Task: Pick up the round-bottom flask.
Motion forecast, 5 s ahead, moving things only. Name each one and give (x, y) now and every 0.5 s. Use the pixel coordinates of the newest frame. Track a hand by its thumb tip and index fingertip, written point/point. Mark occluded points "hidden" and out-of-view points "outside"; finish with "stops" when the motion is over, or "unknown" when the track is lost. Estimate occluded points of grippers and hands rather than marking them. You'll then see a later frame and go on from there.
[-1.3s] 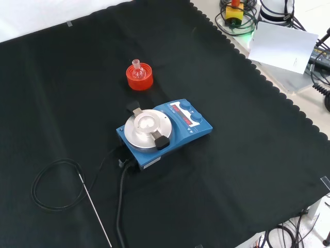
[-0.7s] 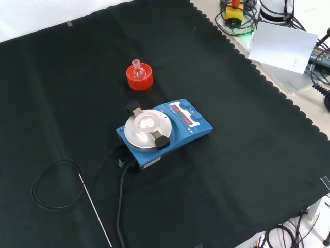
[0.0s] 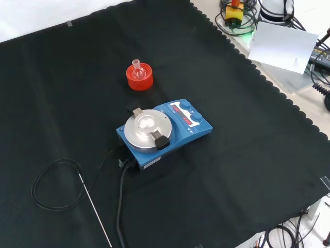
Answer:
white five-fingered robot hand: outside outside (142, 26)/(114, 20) (142, 31)/(115, 25) (143, 40)/(116, 34) (148, 54)/(121, 49) (149, 61)/(123, 57) (148, 62)/(123, 60) (146, 64)/(122, 62) (144, 65)/(123, 63) (142, 63)/(123, 61)

